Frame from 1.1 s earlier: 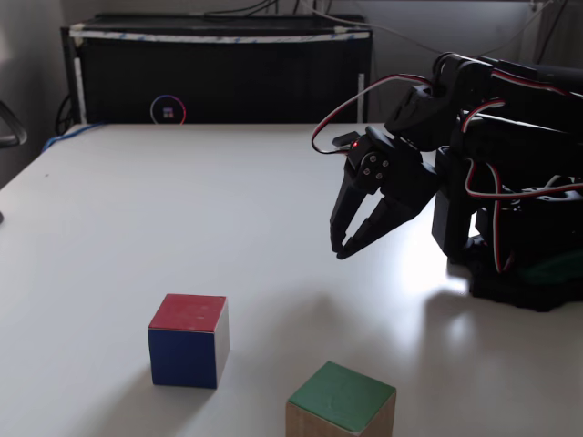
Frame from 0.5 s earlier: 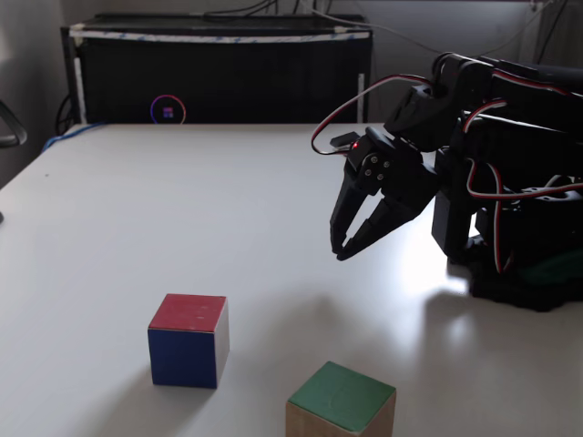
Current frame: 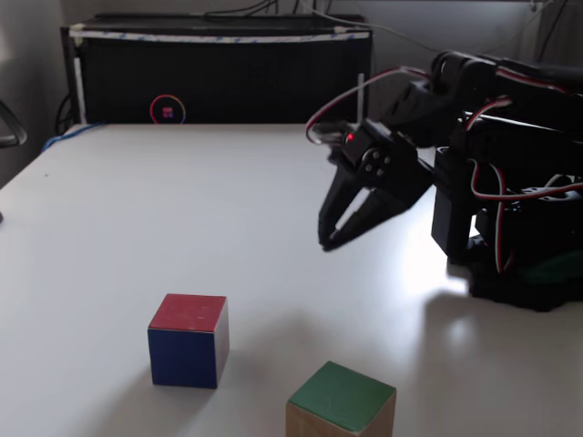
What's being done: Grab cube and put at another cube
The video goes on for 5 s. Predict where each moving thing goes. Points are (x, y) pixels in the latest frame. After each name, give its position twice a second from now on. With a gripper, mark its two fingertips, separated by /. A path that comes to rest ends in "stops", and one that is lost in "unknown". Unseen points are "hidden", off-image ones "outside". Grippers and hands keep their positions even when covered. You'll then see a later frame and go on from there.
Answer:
wooden cube with green top: (341, 422) (341, 422) (341, 422) (341, 421) (343, 420) (346, 418) (350, 416) (309, 351) (212, 236) (195, 242) (193, 276)
gripper: (327, 251)/(327, 251) (317, 201)/(309, 198) (332, 256)/(311, 272) (350, 349)/(315, 393) (353, 375)/(311, 428) (350, 397)/outside (348, 405)/outside (316, 351)/(272, 383) (228, 244)/(173, 249) (213, 249)/(158, 254) (213, 279)/(158, 289)

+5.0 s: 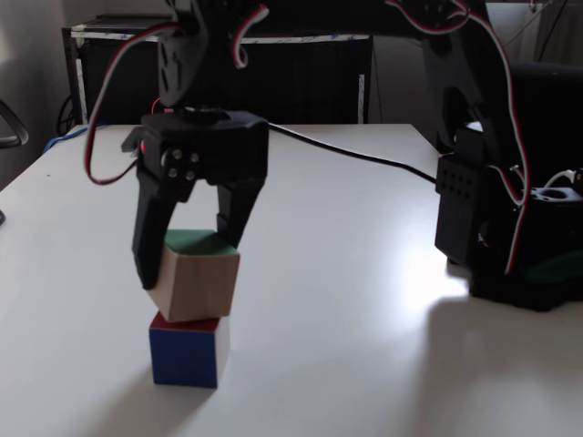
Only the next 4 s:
gripper: (213, 279)/(158, 289) (217, 283)/(161, 296) (216, 270)/(144, 285) (223, 255)/(128, 273) (279, 99)/(181, 53) outside (286, 170)/(286, 170) (319, 257)/(319, 257) (343, 267)/(343, 267)

